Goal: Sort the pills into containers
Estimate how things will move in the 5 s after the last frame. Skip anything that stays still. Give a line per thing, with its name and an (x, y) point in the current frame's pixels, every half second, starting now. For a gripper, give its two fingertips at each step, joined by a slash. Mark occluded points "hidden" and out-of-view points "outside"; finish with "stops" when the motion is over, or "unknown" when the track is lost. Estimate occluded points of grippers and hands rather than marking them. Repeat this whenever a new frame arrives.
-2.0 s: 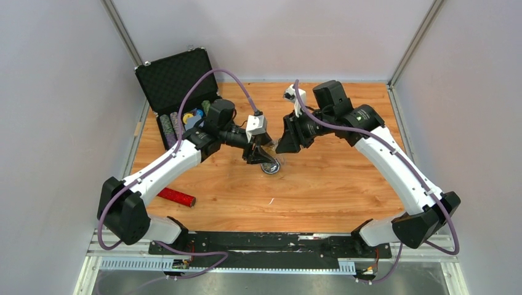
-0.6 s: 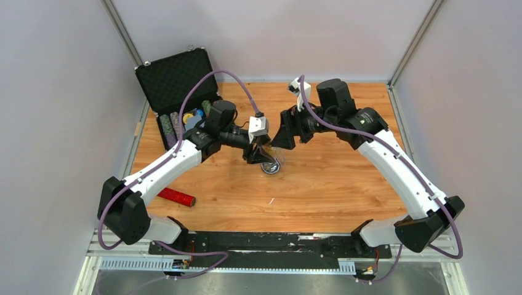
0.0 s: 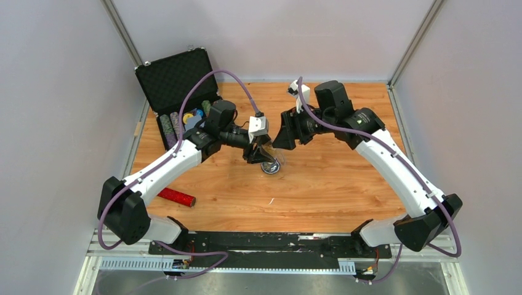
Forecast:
clear pill bottle: (268, 149) (268, 148) (272, 143) (272, 143) (275, 139) hidden (334, 152) stops
robot's left gripper: (276, 147)/(276, 161) (275, 147)/(275, 160) (274, 138)/(275, 151) (273, 138)/(275, 151) (271, 128)/(277, 152) (263, 121)/(274, 142) (253, 116)/(269, 131) (244, 125)/(263, 129) (249, 154)/(266, 153) (256, 155)/(271, 150) (255, 163)/(271, 155)
robot's right gripper: (273, 145)/(285, 138) (274, 142)/(282, 140) (264, 137)/(282, 142) (265, 142)/(276, 146) (272, 135)/(284, 137) (321, 142)/(333, 147) (328, 151)/(339, 156) (326, 143)/(345, 151) (309, 136)/(320, 138) (295, 150)/(304, 153) (289, 156)/(298, 159)

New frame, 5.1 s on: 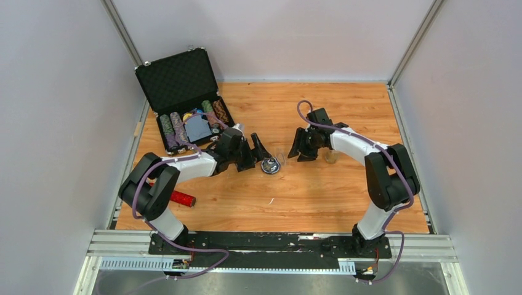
robot's left gripper: (256, 165)/(271, 156) (265, 159)/(278, 150) (259, 162)/(274, 153) (255, 161)/(266, 155) (252, 164)/(257, 161) stops
robot's right gripper: (289, 156)/(298, 160) (283, 157)/(293, 161) (282, 156)/(293, 161) (284, 151)/(293, 156) (282, 153)/(288, 155) (280, 154)/(283, 155) (278, 157)/(281, 158) (276, 156)/(278, 157) (270, 159)/(273, 159) (264, 165)/(272, 165) (265, 165)/(273, 165)

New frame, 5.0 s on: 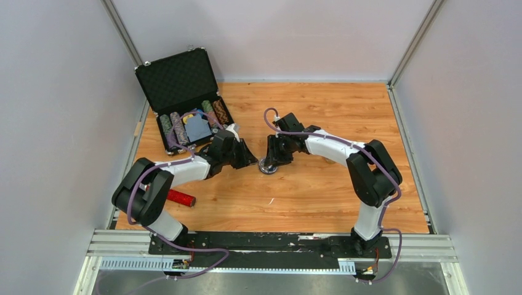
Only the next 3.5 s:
robot's left gripper: (255, 161)/(258, 161) (252, 162)/(258, 160) (255, 167)/(260, 165) (257, 167)/(260, 166) (255, 165)/(260, 164) (230, 129)/(251, 128) (186, 122)/(212, 121) (158, 130)/(186, 128)
robot's right gripper: (265, 165)/(273, 165) (266, 165)/(276, 166) (267, 163)/(282, 165) (268, 164)/(279, 166) (269, 162)/(281, 164) (294, 126)/(311, 131) (380, 96)/(411, 112) (442, 97)/(473, 123)

